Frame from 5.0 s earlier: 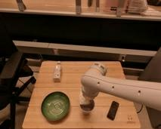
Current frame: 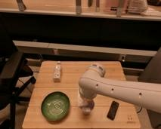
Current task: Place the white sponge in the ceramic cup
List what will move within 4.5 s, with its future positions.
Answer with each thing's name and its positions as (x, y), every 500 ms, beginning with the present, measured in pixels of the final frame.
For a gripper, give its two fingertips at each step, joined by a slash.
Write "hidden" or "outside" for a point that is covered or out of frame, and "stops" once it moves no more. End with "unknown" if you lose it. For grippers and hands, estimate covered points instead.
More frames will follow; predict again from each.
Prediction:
white sponge: (83, 100) (82, 101) (82, 101) (81, 101) (81, 101) (81, 101) (82, 102) (85, 104) (86, 104) (85, 105)
robot's right gripper: (87, 100)/(85, 100) (86, 101)/(85, 100) (86, 101)/(85, 100) (86, 101)/(84, 101) (85, 101)/(84, 101) (85, 102)/(84, 101) (86, 102)/(85, 102) (93, 105)/(89, 104) (97, 108)/(82, 103) (100, 108)/(80, 102)

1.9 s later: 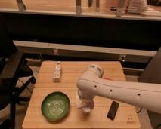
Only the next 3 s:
white sponge: (81, 101) (81, 101) (81, 102) (84, 103) (86, 104) (85, 105) (85, 106)
robot's right gripper: (85, 101)/(84, 101) (85, 102)/(84, 101) (85, 102)/(84, 102) (91, 104)/(89, 104) (96, 107)/(84, 104) (100, 108)/(80, 102) (99, 107)/(79, 101)

